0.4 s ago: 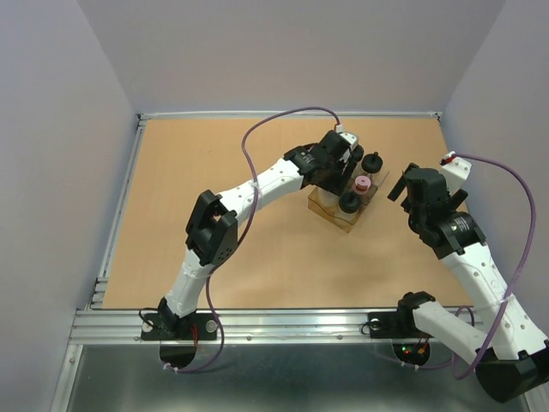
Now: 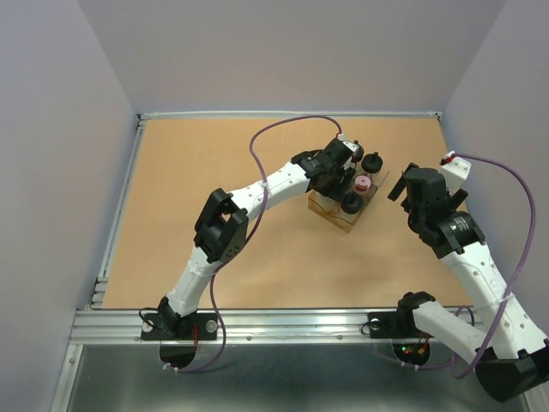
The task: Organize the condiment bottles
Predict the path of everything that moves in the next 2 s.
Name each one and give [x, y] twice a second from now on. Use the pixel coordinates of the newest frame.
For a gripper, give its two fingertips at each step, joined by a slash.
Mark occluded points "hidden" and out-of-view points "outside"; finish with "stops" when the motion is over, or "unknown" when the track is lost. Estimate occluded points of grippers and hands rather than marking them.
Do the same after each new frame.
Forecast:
robot's left gripper: [320, 186]/[338, 196] [318, 185]/[337, 195] [316, 181]/[340, 192] [289, 153]/[320, 162] [232, 178]/[264, 184]

